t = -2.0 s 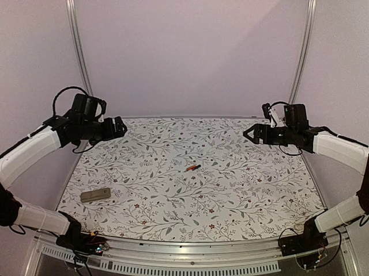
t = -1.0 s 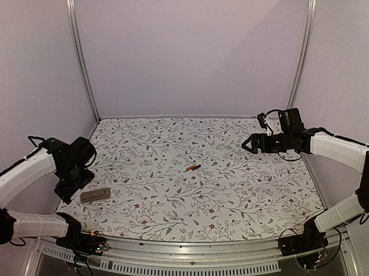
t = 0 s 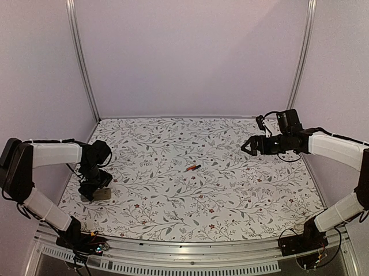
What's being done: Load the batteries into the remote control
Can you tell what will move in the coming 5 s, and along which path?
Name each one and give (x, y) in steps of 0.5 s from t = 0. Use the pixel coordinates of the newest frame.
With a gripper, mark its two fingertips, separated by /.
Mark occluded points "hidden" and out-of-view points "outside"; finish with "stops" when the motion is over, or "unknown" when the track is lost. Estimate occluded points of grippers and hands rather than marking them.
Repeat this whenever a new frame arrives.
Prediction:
grey remote control: (96, 195) (107, 188) (138, 174) (181, 167) (207, 166) (208, 165) (208, 165) (210, 168) (212, 176) stops
grey battery cover: (103, 193) (112, 190) (138, 179) (172, 175) hidden hidden hidden (206, 175) (209, 184) (208, 185) hidden
robot's left gripper: (93, 201)/(106, 186) (97, 196)/(106, 188) (132, 170)/(143, 167) (180, 164)/(191, 168) (203, 164)/(213, 170) (205, 161)/(215, 167) (197, 156)/(217, 169) (177, 157)/(190, 181) (189, 171)/(196, 196) (202, 182)/(206, 203) (207, 189)/(209, 207)
robot's right gripper: (242, 148)/(257, 148) (242, 149)/(257, 148) (240, 148)/(254, 149) (233, 142)/(244, 148) (215, 153)/(223, 158) (207, 160)/(211, 163) (207, 158)/(209, 160) (211, 163)/(212, 164) (211, 173)/(212, 173) (210, 171)/(211, 171) (209, 167)/(210, 168)

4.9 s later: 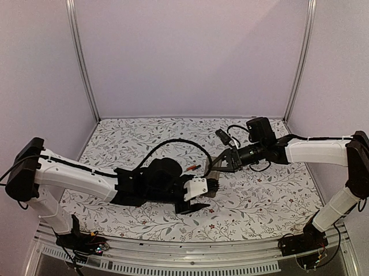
grey remote control: (212, 177) (208, 174) (208, 179) (206, 183) (206, 184) (205, 186) (205, 188) stops
robot's left gripper: (207, 188)/(209, 206) (198, 180)/(202, 202) (199, 179)/(200, 195) (202, 186)/(202, 199) (203, 186)/(202, 198) (203, 182)/(202, 193) (202, 184)/(201, 200) (203, 188)/(201, 205) (203, 187)/(201, 202) (205, 178)/(204, 193) (203, 186)/(201, 204)
robot's right gripper: (209, 168)/(210, 169) (208, 166)/(209, 166) (206, 172)/(208, 173) (205, 174)/(206, 175) (205, 174)/(206, 176) (204, 178)/(205, 179) stops

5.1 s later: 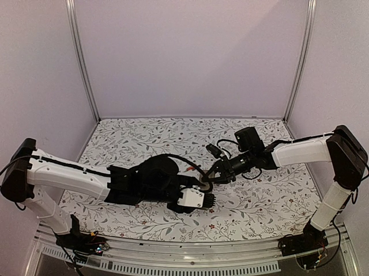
grey remote control: (204, 189) (204, 189) (204, 189) (204, 189) (205, 186) (210, 182) (218, 180) (225, 178) (232, 176) stops
robot's left gripper: (204, 186)/(201, 204) (205, 188)/(202, 206) (205, 188)/(202, 205) (204, 187)/(201, 203) (203, 180)/(201, 197) (201, 185)/(199, 201) (192, 176)/(194, 195) (172, 159)/(183, 173) (176, 158)/(184, 167) (184, 165)/(187, 171) (184, 165)/(187, 170)
robot's right gripper: (203, 181)/(204, 182) (203, 181)/(204, 182) (202, 181)/(204, 183) (202, 180)/(203, 181) (203, 176)/(204, 178) (208, 171)/(209, 173) (219, 170)/(221, 172) (227, 170)/(228, 171) (233, 168)/(235, 169) stops

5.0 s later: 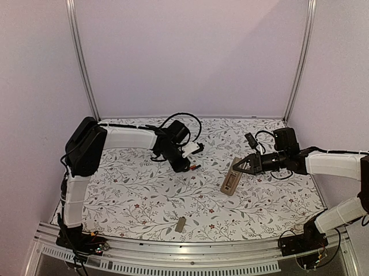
grey remote control: (232, 176) (232, 177) (232, 177) (231, 177) (231, 176) (230, 174) (229, 173) (219, 182) (216, 185) (214, 184) (213, 183)
orange battery: (191, 168) (188, 169) (181, 170) (175, 175) (177, 185) (185, 187) (200, 177) (206, 181) (208, 189) (209, 186) (210, 185)
robot's left gripper: (184, 165)/(187, 170) (186, 165)/(188, 169) (185, 166)/(186, 167) (168, 175)/(169, 176) (173, 187)/(173, 188) (179, 192)/(179, 194) (195, 179)/(195, 181) (203, 184)/(204, 184) (203, 192)/(204, 193) (207, 191)/(208, 192) (205, 189)/(206, 189)
robot's right gripper: (234, 168)/(235, 168) (234, 168)/(235, 169) (233, 169)/(234, 169) (233, 169)/(234, 169) (233, 167)/(234, 168) (232, 165)/(233, 166) (232, 163)/(233, 164) (221, 173)/(222, 175) (218, 176)/(219, 178) (215, 174)/(217, 177) (215, 175)/(216, 178)

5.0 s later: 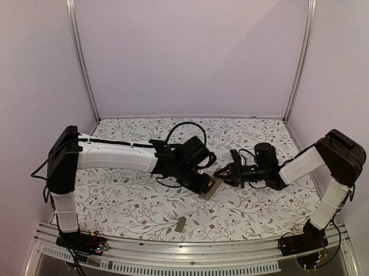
grey remote control: (213, 183) (212, 183) (213, 183) (213, 182) (213, 182) (212, 182) (210, 181) (211, 181) (211, 183) (212, 190) (212, 194)
orange battery: (210, 185) (210, 183) hidden hidden hidden hidden hidden hidden (207, 185) (208, 193) hidden
robot's left gripper: (205, 189)/(206, 189) (206, 187)/(207, 188) (207, 187)/(209, 189) (205, 185)/(209, 187) (204, 184)/(209, 187) (204, 183)/(210, 188) (203, 180)/(211, 186) (202, 178)/(209, 183) (197, 172)/(204, 178) (197, 183)/(198, 194) (205, 202)/(203, 209)
robot's right gripper: (215, 175)/(216, 178) (215, 175)/(216, 178) (216, 175)/(217, 177) (216, 174)/(217, 177) (216, 174)/(217, 177) (215, 174)/(216, 177) (215, 173)/(215, 176) (214, 172)/(215, 175) (214, 174)/(215, 177) (214, 181)/(215, 184) (212, 185)/(213, 188)

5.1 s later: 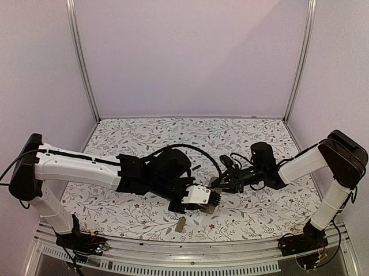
grey remote control: (212, 195) (212, 197) (211, 197) (212, 195) (213, 194) (213, 191) (217, 186) (222, 181) (223, 179) (225, 178) (229, 179)
orange battery: hidden hidden hidden hidden hidden hidden (216, 188) (218, 184) (220, 183) (221, 183) (226, 183)
robot's left gripper: (205, 202)/(203, 209) (208, 202)/(206, 209) (208, 204)/(206, 208) (209, 203)/(208, 206) (210, 201)/(210, 202) (211, 197)/(211, 199) (206, 156)/(212, 180) (203, 170)/(214, 178) (214, 175)/(224, 182) (216, 175)/(225, 182) (198, 151)/(210, 159)
robot's right gripper: (212, 186)/(213, 188) (212, 188)/(213, 190) (211, 187)/(212, 190) (211, 187)/(212, 189) (212, 184)/(213, 187) (213, 181)/(214, 183) (216, 178)/(217, 180) (223, 171)/(224, 171) (225, 170)/(226, 171) (226, 169)/(227, 170) (233, 170)/(234, 170)

